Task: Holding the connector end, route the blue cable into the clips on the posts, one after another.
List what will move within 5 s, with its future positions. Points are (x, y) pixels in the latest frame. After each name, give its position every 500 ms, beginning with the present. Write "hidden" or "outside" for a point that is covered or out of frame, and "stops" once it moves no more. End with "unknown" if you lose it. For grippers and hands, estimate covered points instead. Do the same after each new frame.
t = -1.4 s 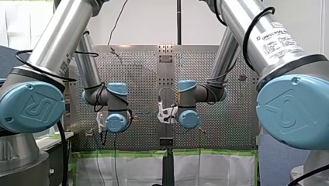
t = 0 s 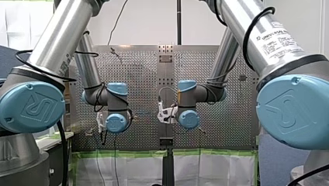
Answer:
blue cable: (116, 138) (116, 138) (116, 138) (115, 140) (113, 143) (113, 143) (113, 143) (113, 137) (111, 128) (108, 119) (105, 114)
robot's left gripper: (129, 113) (129, 113) (129, 113) (128, 117) (128, 119) (128, 119) (128, 119) (127, 114) (122, 105) (120, 88) (117, 72)
robot's right gripper: (175, 110) (175, 110) (175, 110) (175, 114) (177, 130) (179, 133) (180, 133) (175, 116) (171, 97) (166, 86) (162, 78)

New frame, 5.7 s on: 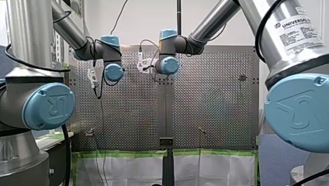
blue cable: (101, 108) (99, 105) (97, 102) (95, 99) (93, 98) (93, 96) (93, 96) (92, 96) (90, 95) (86, 94) (85, 93)
robot's left gripper: (116, 70) (111, 65) (108, 60) (106, 50) (105, 49) (103, 49) stops
robot's right gripper: (151, 68) (149, 63) (149, 57) (150, 54) (149, 51) (146, 49) (144, 48) (146, 49) (146, 49) (149, 50) (153, 51)

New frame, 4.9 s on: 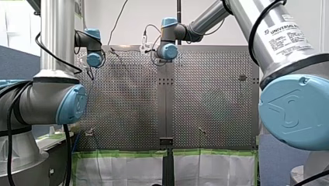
blue cable: (85, 94) (84, 92) (84, 92) (85, 92) (89, 93) (93, 94) (97, 94) (98, 94) (99, 95) (100, 94) (102, 94)
robot's left gripper: (102, 52) (102, 53) (103, 56) (101, 57) (103, 57) (104, 61) (103, 62) (103, 62) (103, 57) (106, 55) (107, 49)
robot's right gripper: (152, 51) (154, 52) (156, 56) (160, 58) (161, 58) stops

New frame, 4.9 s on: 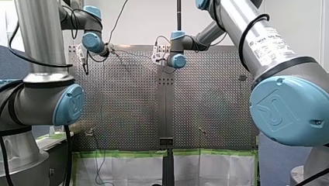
robot's left gripper: (107, 51) (108, 49) (110, 45) (110, 47) (111, 47) (114, 48) (120, 42) (125, 46) (129, 48) (129, 51) (128, 49)
robot's right gripper: (162, 59) (162, 59) (161, 60) (161, 60) (161, 60) (160, 61) (159, 60) (158, 56) (154, 54) (151, 52) (151, 52)

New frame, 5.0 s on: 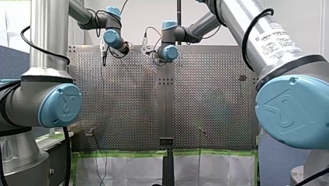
blue cable: (104, 94) (103, 94) (104, 94) (103, 93) (101, 93) (99, 89) (96, 85) (95, 82) (94, 78) (94, 75) (95, 71)
robot's left gripper: (128, 49) (127, 49) (127, 49) (127, 49) (129, 52) (133, 61) (142, 71) (147, 82) (151, 95) (153, 103) (157, 114)
robot's right gripper: (151, 52) (152, 52) (153, 52) (155, 53) (156, 56) (160, 68) (165, 80) (173, 91) (176, 101) (180, 107) (184, 119)

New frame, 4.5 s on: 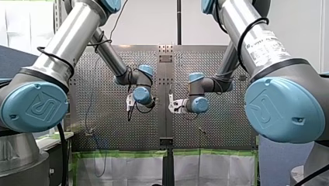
blue cable: (94, 75) (95, 71) (96, 68) (100, 67) (109, 71) (113, 74) (117, 76) (121, 81) (125, 87) (127, 90) (129, 91)
robot's left gripper: (153, 103) (157, 114) (161, 125) (167, 127) (172, 132) (183, 143) (191, 138) (195, 140) (197, 140) (198, 140) (198, 131)
robot's right gripper: (180, 107) (184, 119) (188, 125) (193, 136) (200, 136) (211, 138) (217, 141) (222, 138) (224, 137) (225, 134) (226, 132)

